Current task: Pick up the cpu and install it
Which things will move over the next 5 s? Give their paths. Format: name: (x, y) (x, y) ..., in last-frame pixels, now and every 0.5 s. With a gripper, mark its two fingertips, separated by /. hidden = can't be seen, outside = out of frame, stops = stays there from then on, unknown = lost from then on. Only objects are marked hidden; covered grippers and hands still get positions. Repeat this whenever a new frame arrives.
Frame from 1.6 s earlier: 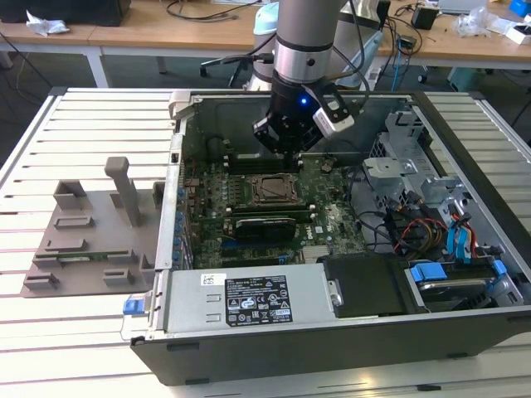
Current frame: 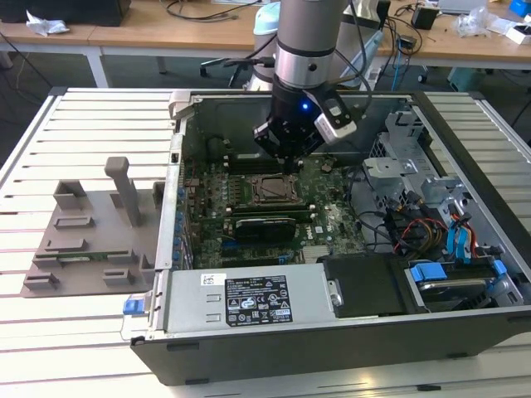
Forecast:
gripper: (285, 176)/(285, 176) (286, 181)/(286, 181) (287, 186)/(287, 186) (288, 190)/(288, 191) (289, 198)/(289, 198) (288, 198)/(287, 198) (279, 200)/(278, 200) (270, 203)/(270, 203) (265, 206)/(265, 206) (259, 208)/(259, 208) (256, 209)/(255, 209)

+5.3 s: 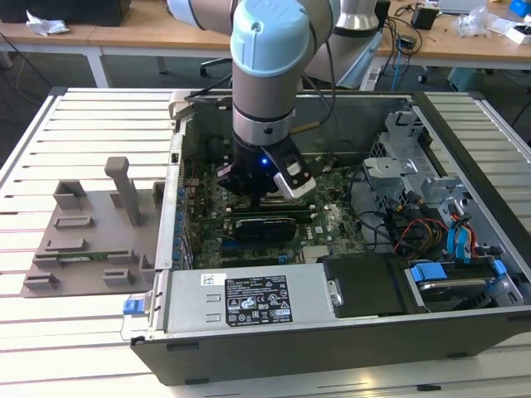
gripper: (255, 208)/(255, 208) (253, 207)/(253, 208) (252, 208)/(251, 208) (251, 207)/(250, 207) (259, 205)/(259, 205) (270, 200)/(270, 200) (276, 196)/(275, 196) (276, 193)/(276, 193) (277, 186)/(276, 186) (277, 182)/(277, 182) (277, 178)/(277, 178)

